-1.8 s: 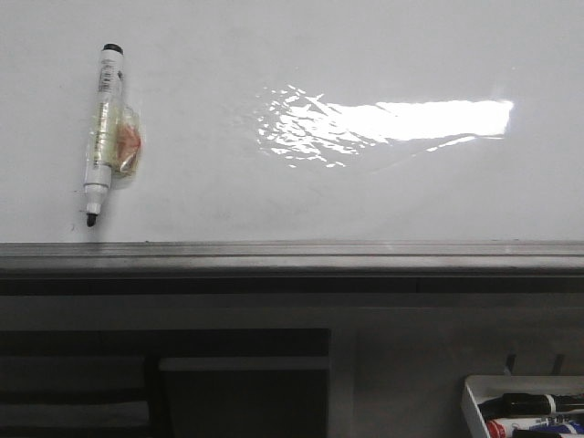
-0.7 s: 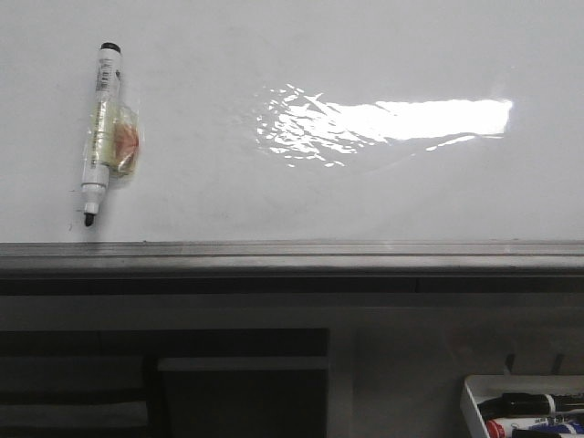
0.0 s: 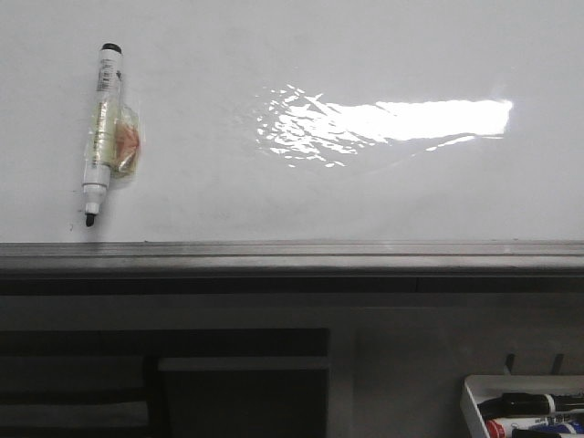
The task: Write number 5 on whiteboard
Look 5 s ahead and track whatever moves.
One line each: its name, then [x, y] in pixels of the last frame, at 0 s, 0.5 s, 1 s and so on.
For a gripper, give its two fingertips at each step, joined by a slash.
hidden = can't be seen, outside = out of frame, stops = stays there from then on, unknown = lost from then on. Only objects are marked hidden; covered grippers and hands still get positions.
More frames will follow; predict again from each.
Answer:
white marker with taped red magnet: [104, 134] [104, 134] [104, 134] [104, 134] [104, 134] [104, 134] [104, 134] [104, 134] [130, 130] [174, 149] [218, 156]
left gripper: outside outside outside outside outside outside [32, 119]/[0, 91] [115, 166]/[61, 119] [137, 184]/[119, 159] [162, 210]/[144, 186] [201, 214]/[183, 177]

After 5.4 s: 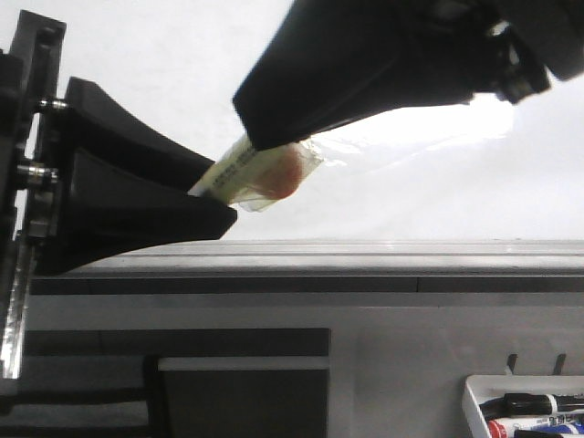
white marker with taped red magnet: [253, 162] [255, 167] [236, 65] [230, 27] [238, 88] [222, 128] [228, 23] [258, 13] [289, 5] [258, 12] [214, 22]
left gripper: [232, 217]/[214, 169] [235, 218]/[209, 126] outside outside outside outside outside outside outside outside [197, 89]/[172, 51]
right gripper: [242, 108]/[260, 142] [255, 117]/[271, 151] outside outside [233, 62]/[266, 67] [211, 126]/[247, 126] outside outside outside outside outside

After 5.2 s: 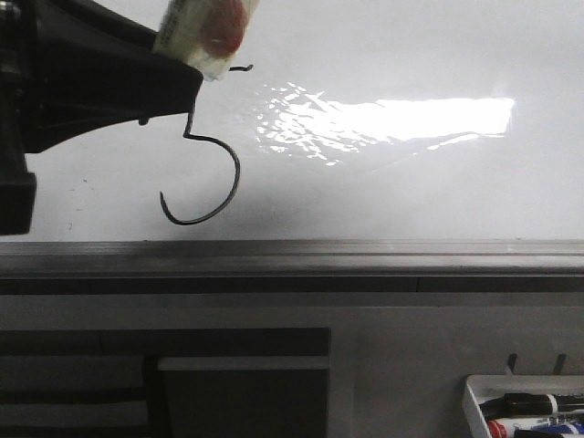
white marker with taped red magnet: [196, 26] [188, 37] [113, 98] [90, 155] [93, 131] stops
left gripper: [197, 89]/[172, 51] [190, 104]/[164, 73] [128, 153]/[93, 82] [111, 201]/[89, 115] [114, 175]/[93, 95] [105, 155]/[68, 70] outside outside outside outside outside

